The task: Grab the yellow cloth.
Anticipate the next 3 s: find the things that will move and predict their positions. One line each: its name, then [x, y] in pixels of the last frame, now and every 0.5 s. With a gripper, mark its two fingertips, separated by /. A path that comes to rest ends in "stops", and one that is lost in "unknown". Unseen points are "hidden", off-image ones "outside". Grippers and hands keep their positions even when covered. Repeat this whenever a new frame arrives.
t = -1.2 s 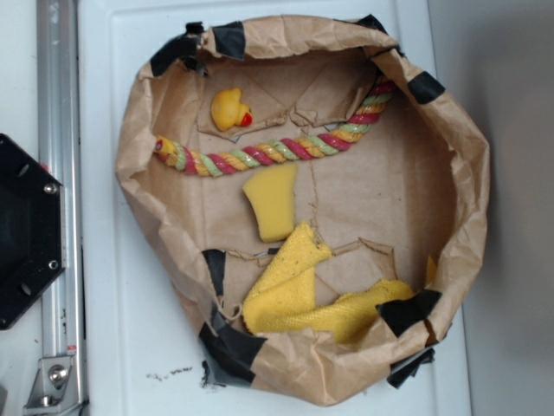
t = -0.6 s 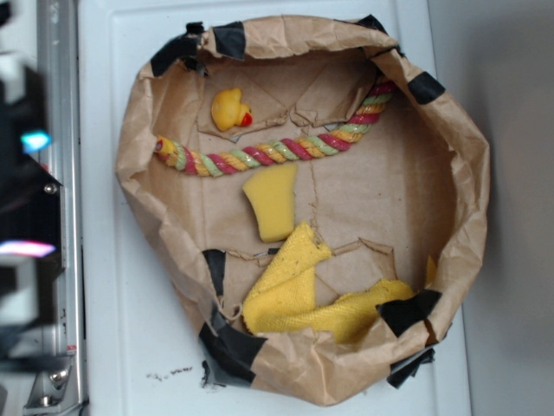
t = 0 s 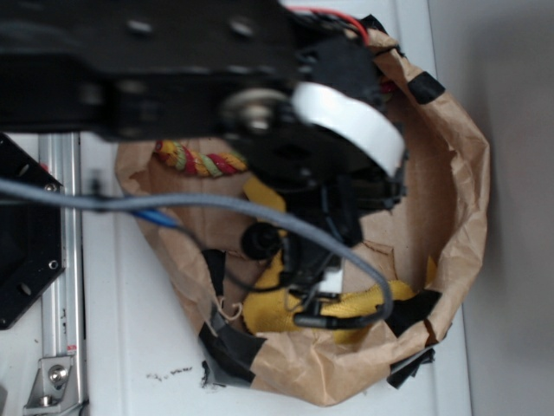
yellow cloth: [322, 298] [323, 301] [325, 305] [328, 306] [329, 304] [331, 266] [333, 204]
black gripper: [319, 276]/[345, 146] [331, 298]/[355, 185] [336, 334]/[360, 231] [343, 335]/[361, 262] [347, 319]/[355, 285] [346, 270]/[351, 251] [344, 199]/[349, 179]

